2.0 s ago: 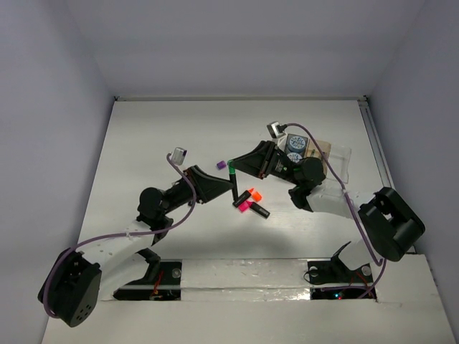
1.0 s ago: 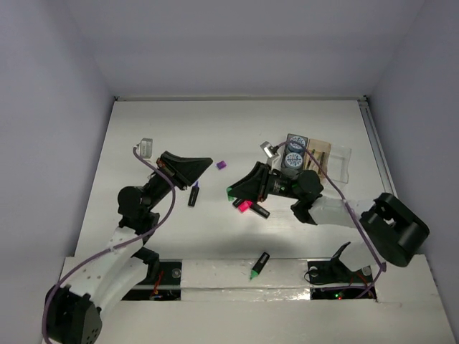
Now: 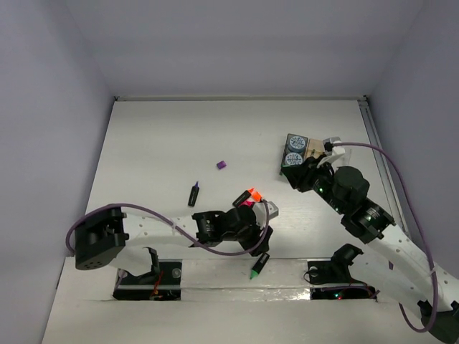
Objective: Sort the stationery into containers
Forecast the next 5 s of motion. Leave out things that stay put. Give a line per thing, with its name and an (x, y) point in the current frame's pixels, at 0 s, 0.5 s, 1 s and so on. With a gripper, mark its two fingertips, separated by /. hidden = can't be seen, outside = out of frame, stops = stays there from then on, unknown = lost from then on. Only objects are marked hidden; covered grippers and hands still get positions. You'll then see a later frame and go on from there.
robot's left gripper: (260, 239)/(268, 249) (259, 249)/(267, 260) (265, 248)/(267, 250) (243, 233)/(247, 234) (251, 246)/(258, 254) (259, 251)/(266, 264) (261, 253)/(268, 269) (262, 254)/(268, 268) (259, 236)/(266, 244) (250, 229)/(264, 241) (252, 237)/(262, 245)

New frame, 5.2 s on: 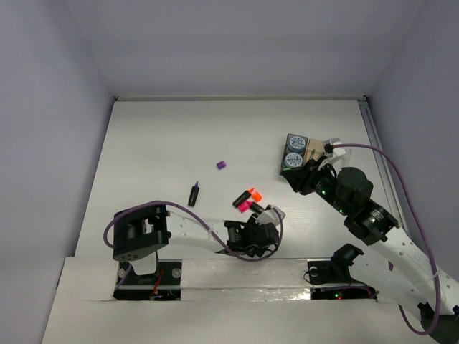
green highlighter with black body: hidden hidden hidden hidden (252, 211) (259, 198) (255, 192) (254, 195) stops
green highlighter cap: (287, 172) (285, 172) (285, 172) (287, 170) (293, 164) (268, 161) (260, 161) (257, 165) (258, 169) (257, 172) (256, 173)
robot's left gripper: (253, 238)/(263, 246) (253, 241)/(264, 249) (252, 241)/(262, 250) (253, 244)/(259, 248) (249, 214)/(255, 217) (261, 195)/(264, 197) (256, 190)/(257, 192) (255, 196)/(255, 197) stops
robot's right gripper: (283, 169)/(289, 168) (283, 170)/(288, 168) (282, 170)/(287, 168) (284, 169)/(289, 167) (290, 159)/(296, 158) (262, 155)/(265, 154) (259, 157)/(259, 154) (256, 160)/(256, 157) (258, 165)/(257, 162) (257, 167)/(256, 165) (254, 168)/(253, 166)

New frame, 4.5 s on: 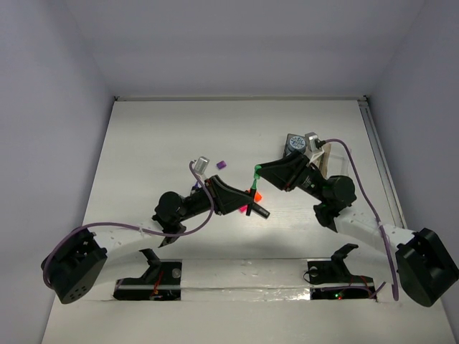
robot's left gripper: (253, 196)/(253, 197) (252, 195)/(252, 197) (252, 195)/(252, 197) (252, 194)/(252, 197) (252, 191)/(252, 194) (251, 189)/(252, 192) (251, 188)/(252, 191) (250, 188)/(250, 190) stops
robot's right gripper: (257, 167)/(256, 165) (254, 168)/(253, 166) (256, 169)/(255, 167) (256, 170)/(255, 167) (254, 173)/(253, 170) (253, 174)/(251, 171) (253, 174)/(252, 171) (250, 175)/(250, 171) stops

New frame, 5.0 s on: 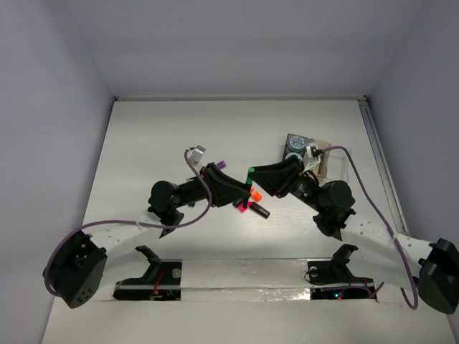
green highlighter with black body: (247, 191) (247, 191) (246, 191) (244, 190) (240, 189) (236, 175) (233, 169) (236, 175) (239, 180) stops
green highlighter cap: (250, 176) (247, 176) (243, 176) (242, 175) (243, 174) (239, 160) (233, 154) (236, 161) (240, 166) stops
robot's left gripper: (248, 186)/(248, 189) (242, 179)/(242, 182) (243, 179)/(243, 182) (244, 184)/(243, 187) (240, 181)/(239, 184) (234, 164)/(234, 168) (230, 161)/(231, 166) (237, 172)/(237, 178) (238, 175)/(238, 181) stops
robot's right gripper: (247, 175)/(248, 172) (248, 173)/(248, 169) (242, 172)/(243, 168) (242, 178)/(242, 174) (240, 175)/(241, 172) (233, 208)/(235, 199) (240, 208)/(246, 192) (230, 174)/(244, 154) (226, 176)/(240, 158) (232, 175)/(240, 165) (233, 175)/(236, 170)

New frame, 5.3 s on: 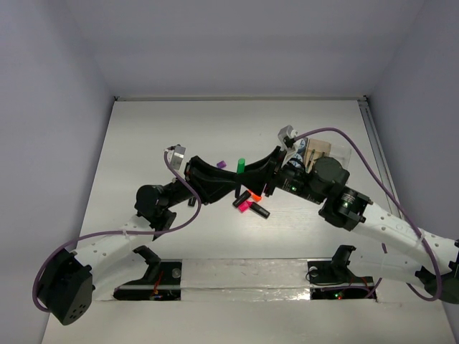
green highlighter with black body: (239, 180) (239, 180) (238, 173) (237, 168) (237, 167) (237, 167) (238, 171) (241, 181) stops
green highlighter cap: (241, 166) (241, 166) (241, 158) (241, 155) (241, 154) (240, 154) (240, 159) (243, 169) stops
robot's left gripper: (239, 176)/(240, 182) (240, 176)/(240, 184) (238, 173)/(244, 187) (239, 167)/(250, 175) (242, 170)/(246, 172) (241, 167)/(245, 170) (245, 173)/(248, 176) (250, 188)/(251, 191) (251, 193)/(251, 195) stops
robot's right gripper: (233, 174)/(237, 169) (234, 172)/(237, 168) (235, 163)/(240, 160) (233, 160)/(238, 158) (233, 160)/(239, 158) (233, 161)/(247, 155) (257, 163)/(273, 150) (247, 163)/(262, 145) (241, 170)/(248, 152) (237, 174)/(242, 162) (237, 171)/(240, 163)

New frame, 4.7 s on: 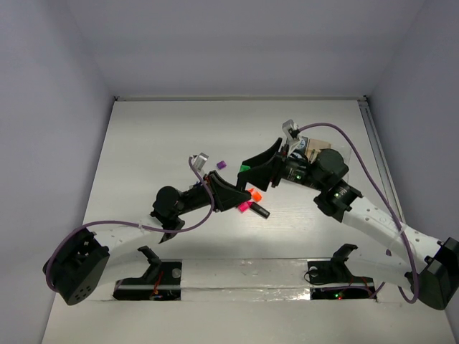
green highlighter with black body: (242, 183) (241, 183) (241, 182) (240, 182) (240, 182) (240, 182) (240, 182) (237, 180) (235, 180) (232, 178) (232, 176)
green highlighter cap: (244, 172) (243, 172) (242, 171) (241, 171) (241, 171) (242, 171) (242, 171) (240, 168) (238, 169) (235, 167) (236, 165)
robot's left gripper: (250, 193)/(250, 195) (250, 193)/(250, 195) (250, 193)/(250, 194) (249, 193)/(249, 194) (249, 193)/(249, 195) (248, 193)/(248, 194) (249, 192)/(249, 194) (246, 189)/(246, 191) (243, 189)/(242, 192) (239, 187)/(239, 189) (240, 182)/(239, 184)
robot's right gripper: (238, 172)/(242, 162) (236, 171)/(240, 162) (236, 172)/(239, 165) (235, 169)/(237, 165) (235, 169)/(236, 167) (236, 171)/(236, 169) (236, 172)/(237, 169) (233, 170)/(234, 167) (231, 172)/(232, 169) (227, 170)/(228, 168) (226, 167)/(227, 164)

